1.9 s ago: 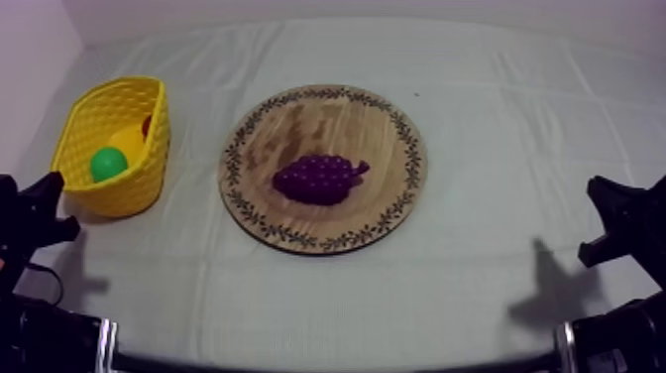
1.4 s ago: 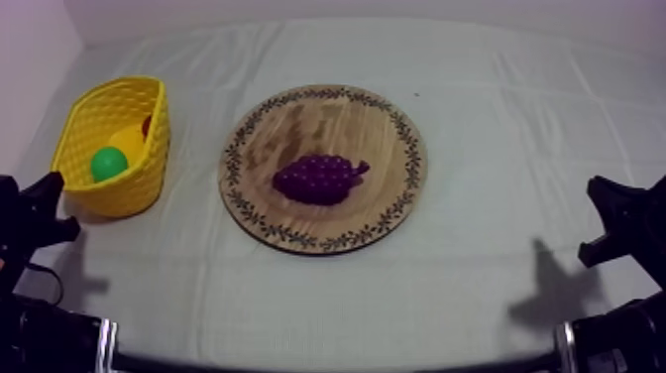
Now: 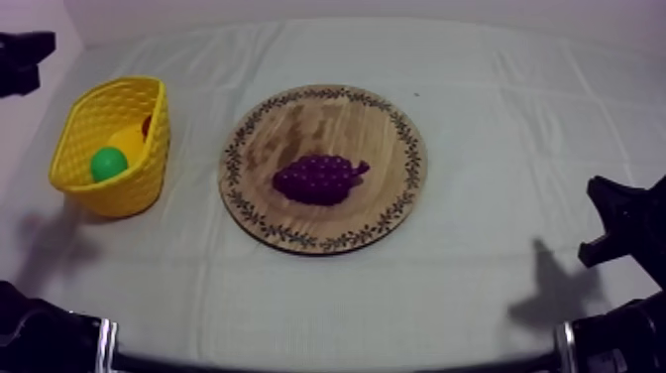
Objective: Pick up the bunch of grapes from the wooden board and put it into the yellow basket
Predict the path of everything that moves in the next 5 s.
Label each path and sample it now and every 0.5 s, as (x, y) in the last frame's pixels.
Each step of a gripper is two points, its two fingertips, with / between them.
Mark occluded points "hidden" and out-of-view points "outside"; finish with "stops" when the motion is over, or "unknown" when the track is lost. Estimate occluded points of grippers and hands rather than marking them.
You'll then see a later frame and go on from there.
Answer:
robot's left gripper: (54, 50)/(54, 50) outside outside (269, 34)/(269, 34) (279, 38)/(286, 48) (255, 28)/(292, 90) (257, 65)/(286, 129) (267, 119)/(287, 186) (289, 136)/(306, 200) (307, 143)/(323, 203) (311, 145)/(327, 197)

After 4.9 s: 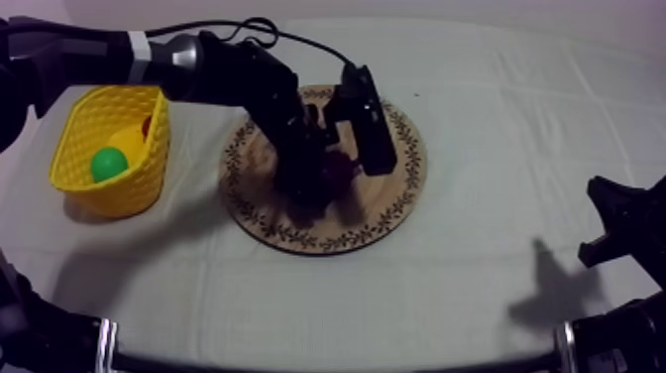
purple bunch of grapes: (318, 176) (315, 164) (293, 140) (209, 88) (132, 51) (104, 88) (97, 110) (95, 123) (106, 131) (117, 139) (126, 145)
robot's left gripper: (310, 146)/(326, 202) (311, 147)/(325, 186) (291, 124)/(307, 164) (203, 98)/(230, 133) (119, 43)/(159, 52) (92, 93)/(132, 94) (88, 125)/(126, 124) (82, 126)/(123, 124) (66, 107)/(118, 101) (63, 80)/(65, 80) (36, 116)/(36, 116)

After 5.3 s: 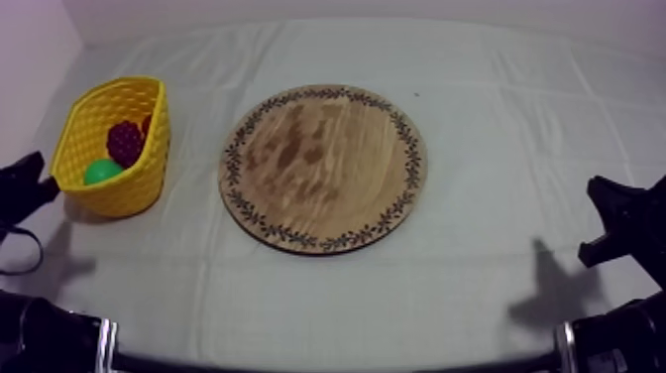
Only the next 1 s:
robot's left gripper: (43, 160)/(43, 160) (54, 178)/(54, 178) (54, 180)/(54, 180)

